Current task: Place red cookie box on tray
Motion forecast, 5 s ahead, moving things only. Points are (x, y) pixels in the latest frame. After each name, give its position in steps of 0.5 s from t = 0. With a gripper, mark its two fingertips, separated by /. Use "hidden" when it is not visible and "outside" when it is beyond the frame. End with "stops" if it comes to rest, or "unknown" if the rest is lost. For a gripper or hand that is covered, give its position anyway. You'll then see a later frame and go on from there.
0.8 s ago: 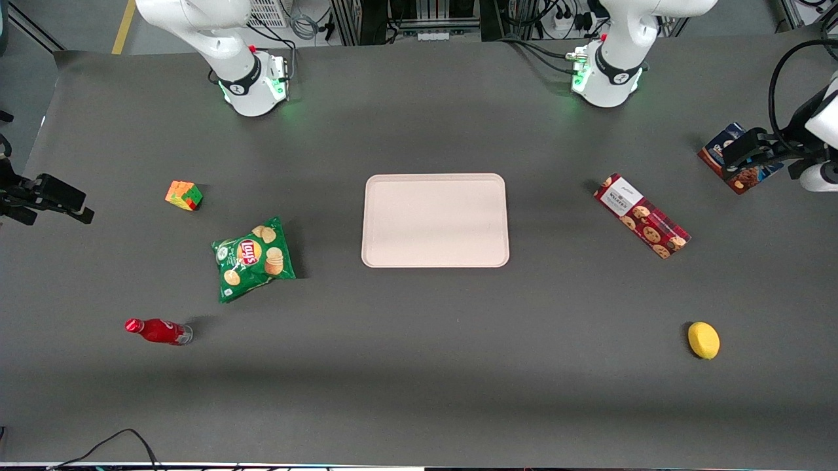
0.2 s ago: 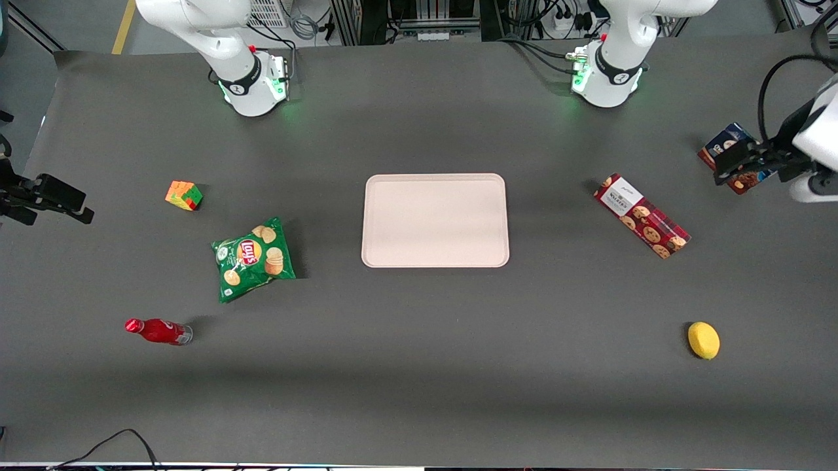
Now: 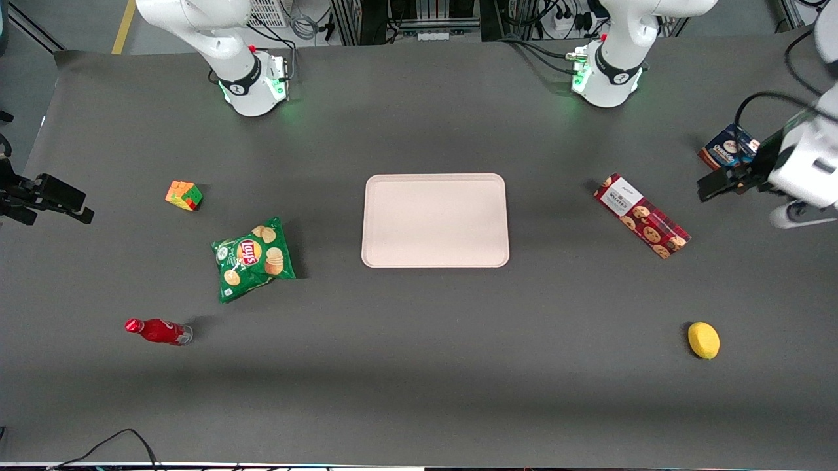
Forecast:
red cookie box: (642, 216) (642, 216) (642, 216) (642, 216) (642, 216) (640, 218) (648, 223) (586, 213) (523, 205) (498, 213) (495, 217)
gripper: (703, 197)/(755, 187) (676, 231)/(711, 214) (651, 231)/(678, 213) (638, 229)/(662, 210) (635, 224)/(648, 215) (637, 224)/(644, 219) (649, 231)/(659, 228) (611, 223)/(624, 223) (514, 211)/(527, 211) (481, 228)/(492, 228) (486, 222)/(496, 222)

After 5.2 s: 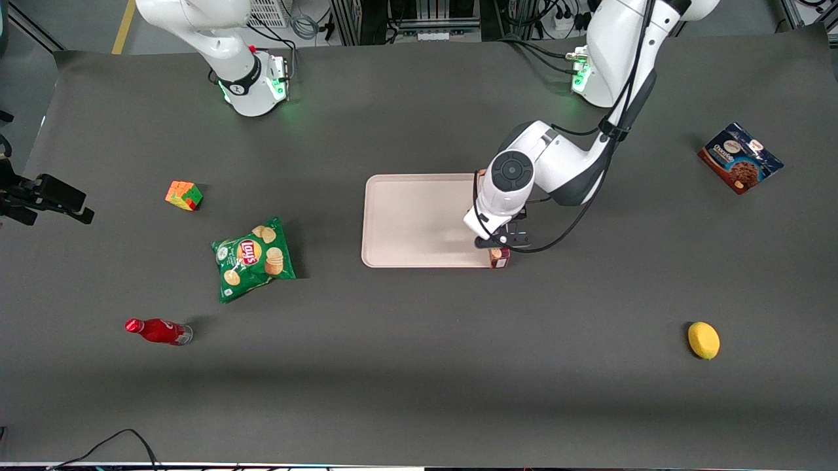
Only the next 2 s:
gripper: (488, 224)/(498, 223) (485, 223)/(498, 222) (475, 223)/(506, 221) (488, 240)/(526, 236) (596, 253)/(646, 252)

